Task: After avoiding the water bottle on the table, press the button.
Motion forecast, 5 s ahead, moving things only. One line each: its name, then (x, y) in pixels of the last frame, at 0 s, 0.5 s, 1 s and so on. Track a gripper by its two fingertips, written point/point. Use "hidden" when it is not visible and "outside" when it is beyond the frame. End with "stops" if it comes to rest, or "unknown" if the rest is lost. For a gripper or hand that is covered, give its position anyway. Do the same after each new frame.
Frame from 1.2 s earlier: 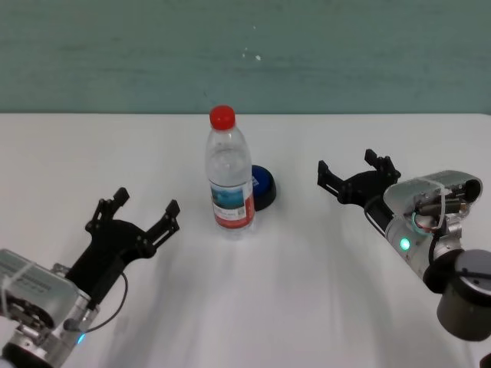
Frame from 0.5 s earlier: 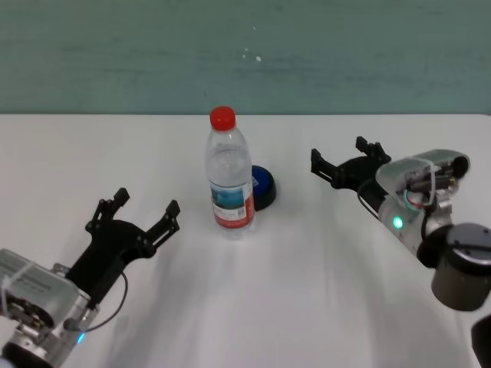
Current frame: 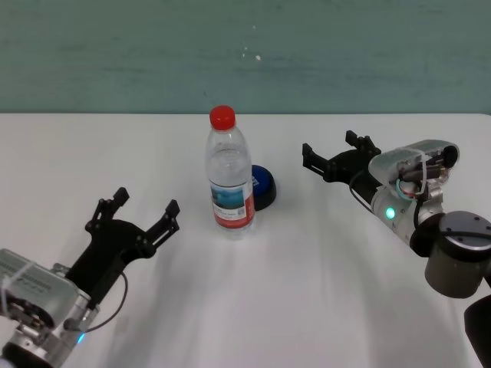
robot's right gripper: (302, 141)/(343, 129) (291, 140)/(331, 128) (281, 140)/(319, 128) (271, 140)/(309, 127) (263, 145)/(300, 132) (261, 152)/(296, 140) (260, 158)/(295, 146) (259, 162)/(294, 150) (259, 162)/(294, 150) (264, 155)/(301, 143) (278, 151)/(316, 138)

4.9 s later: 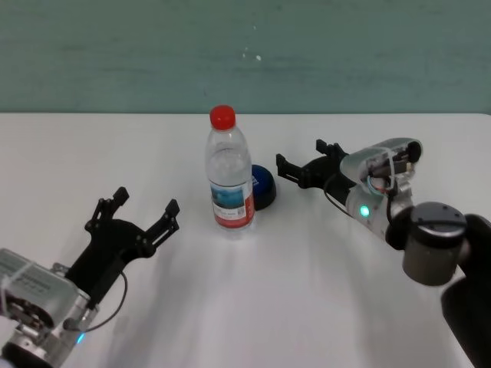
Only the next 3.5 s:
robot's right gripper: (275, 151)/(313, 139) (289, 153)/(329, 140) (295, 159)/(337, 146) (288, 171)/(332, 157) (278, 182)/(322, 168) (270, 191)/(315, 176) stops

